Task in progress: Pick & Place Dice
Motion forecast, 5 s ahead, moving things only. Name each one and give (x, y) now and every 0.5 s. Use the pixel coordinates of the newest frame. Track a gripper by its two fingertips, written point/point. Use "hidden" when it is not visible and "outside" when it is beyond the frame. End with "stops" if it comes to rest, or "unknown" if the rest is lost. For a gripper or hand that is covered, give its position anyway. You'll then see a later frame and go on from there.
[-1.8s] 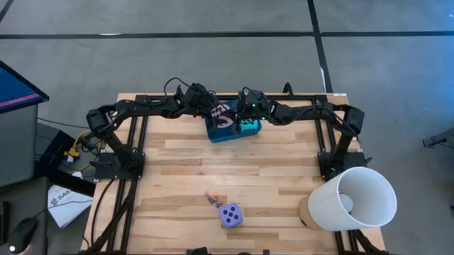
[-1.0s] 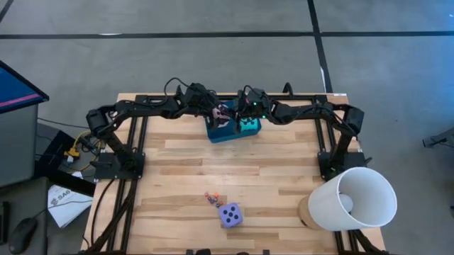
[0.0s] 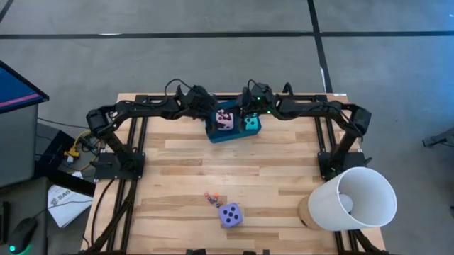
robot's left gripper: (221, 110)/(225, 125) (217, 110)/(221, 124) (222, 106)/(227, 119) (224, 102)/(230, 115) (222, 107)/(229, 117) (218, 119)/(226, 132) (219, 122)/(223, 128) (220, 125)/(221, 126) (223, 127)/(223, 127) (225, 127)/(225, 127) (229, 129)/(229, 129)
robot's right gripper: (226, 110)/(226, 110) (241, 110)/(241, 110) (260, 111)/(260, 111) (272, 113)/(272, 113) stops

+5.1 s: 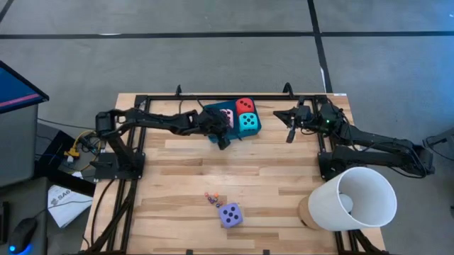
robot's left gripper: (232, 130)/(232, 130) (226, 129)/(226, 129) (227, 123)/(227, 123) (229, 121)/(229, 121) (233, 121)/(233, 121) (217, 117)/(217, 117) (216, 118)/(216, 118) (220, 116)/(220, 116) (219, 110)/(219, 110) (221, 111)/(221, 111) (217, 110)/(217, 110)

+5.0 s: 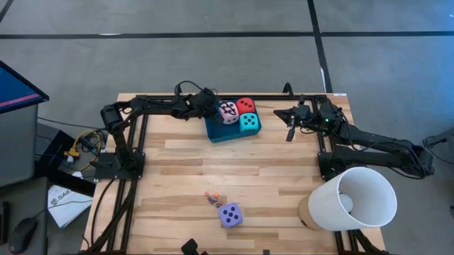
robot's left gripper: (217, 110)/(217, 110) (223, 118)/(223, 118) (226, 123)/(226, 123) (224, 118)/(224, 118) (225, 120)/(225, 120) (229, 120)/(229, 120) (229, 120)/(229, 120) (225, 130)/(225, 130) stops

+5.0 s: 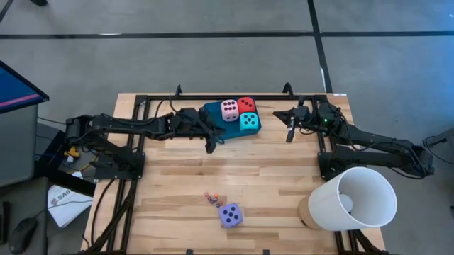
large purple die: (230, 215) (230, 215) (230, 215) (230, 215) (230, 215) (231, 216) (231, 216) (247, 201) (267, 203) (271, 209) (268, 210)
robot's left gripper: (226, 132)/(226, 132) (228, 163)/(228, 163) (224, 184)/(224, 184) (226, 187)/(226, 187) (236, 196)/(236, 196) (233, 211)/(233, 211) (231, 212)/(231, 212) (234, 188)/(234, 188) (241, 181)/(241, 181) (258, 191)/(258, 191) (263, 201)/(263, 201)

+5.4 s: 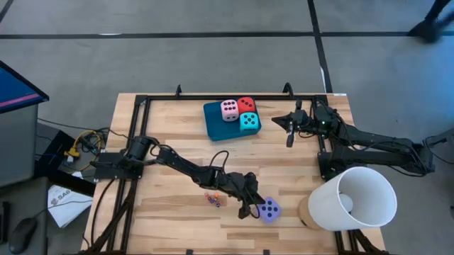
large purple die: (268, 210) (268, 210) (268, 210) (268, 210) (268, 210) (266, 209) (253, 205) (257, 205) (249, 192) (238, 175) (231, 165)
robot's left gripper: (265, 203)/(265, 203) (262, 206)/(262, 206) (263, 204)/(263, 204) (253, 188)/(253, 188) (245, 173)/(245, 173) (240, 163)/(240, 163) stops
robot's right gripper: (272, 119)/(272, 119) (270, 128)/(270, 128) (273, 157)/(273, 157) (269, 180)/(269, 180) (273, 196)/(273, 196) (267, 204)/(267, 204) (250, 177)/(250, 177) (262, 196)/(262, 196) (252, 201)/(252, 201) (239, 169)/(239, 169) (239, 159)/(239, 159)

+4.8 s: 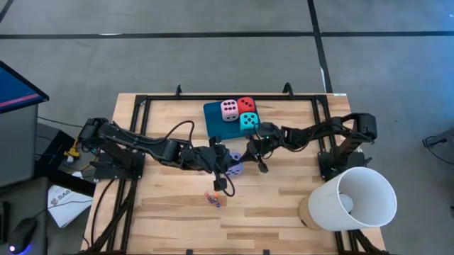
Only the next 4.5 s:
robot's left gripper: (239, 163)/(239, 163) (237, 163)/(237, 163) (231, 164)/(231, 164) (230, 146)/(230, 146) (225, 130)/(225, 130) (220, 137)/(220, 137) (220, 137)/(220, 137) (221, 135)/(221, 137) (219, 130)/(223, 142) (219, 130)/(223, 143)
robot's right gripper: (238, 161)/(238, 161) (248, 155)/(248, 155) (259, 140)/(259, 140) (262, 125)/(262, 125) (264, 121)/(264, 121) (273, 126)/(273, 126) (285, 125)/(285, 125) stops

